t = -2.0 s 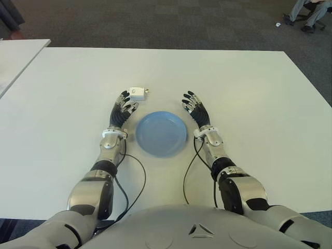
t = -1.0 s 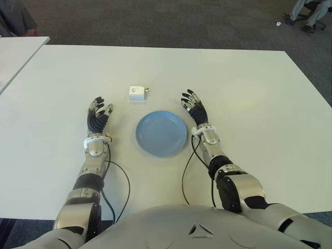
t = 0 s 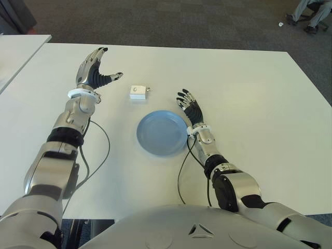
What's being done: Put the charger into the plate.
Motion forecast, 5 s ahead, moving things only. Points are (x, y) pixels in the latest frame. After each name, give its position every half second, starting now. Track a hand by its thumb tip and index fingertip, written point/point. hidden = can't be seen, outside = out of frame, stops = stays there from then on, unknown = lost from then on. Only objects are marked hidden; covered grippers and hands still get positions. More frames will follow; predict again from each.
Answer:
white charger: (138, 93) (138, 93) (138, 93) (138, 93) (138, 93) (139, 93) (139, 93) (136, 100) (123, 105) (110, 113) (104, 118)
left robot hand: (122, 74)/(107, 48) (128, 85)/(129, 56) (130, 101)/(144, 76) (133, 107)/(145, 84) (137, 108)/(142, 88) (141, 108)/(142, 88) (142, 108)/(142, 89) (131, 115)/(138, 97) (110, 121)/(125, 103) (94, 130)/(113, 110) (92, 138)/(109, 115)
right robot hand: (177, 101)/(183, 89) (177, 101)/(182, 90) (179, 101)/(183, 89) (180, 102)/(184, 90) (184, 103)/(189, 92) (192, 106)/(199, 95) (197, 108)/(204, 96) (201, 108)/(208, 97) stops

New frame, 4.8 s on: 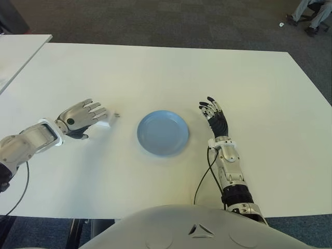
left robot hand: (88, 137)/(107, 116) (98, 139)/(113, 114) (108, 137)/(117, 109) (116, 125)/(120, 94) (118, 118)/(121, 89) (117, 114)/(121, 88) (105, 124)/(114, 101) (97, 129)/(109, 107) (93, 131)/(107, 109) stops

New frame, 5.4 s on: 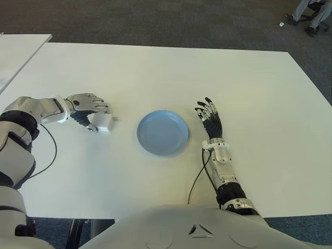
white charger: (103, 122) (104, 119) (104, 118) (105, 117) (108, 116) (110, 111) (109, 107) (112, 95) (129, 86) (149, 90) (157, 98)
left robot hand: (98, 131)/(108, 110) (103, 127)/(111, 108) (105, 125)/(113, 106) (101, 126)/(113, 106) (100, 125)/(116, 105) (104, 120)/(117, 100) (103, 116)/(115, 94) (108, 107)/(118, 82) (127, 99)/(135, 72) (146, 104)/(156, 76) (155, 110)/(165, 82)

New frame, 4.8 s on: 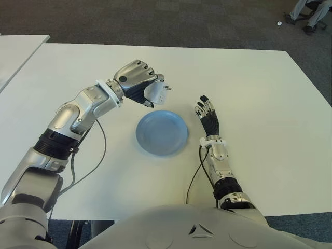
white charger: (157, 93) (157, 107) (157, 120) (155, 133) stops
left robot hand: (153, 106)/(164, 79) (158, 114)/(167, 87) (162, 122)/(170, 95) (164, 123)/(172, 96) (163, 123)/(172, 94) (160, 109)/(167, 77) (151, 69)/(146, 26) (138, 75)/(122, 42) (136, 93)/(116, 68) (142, 112)/(127, 93) (141, 114)/(129, 97)

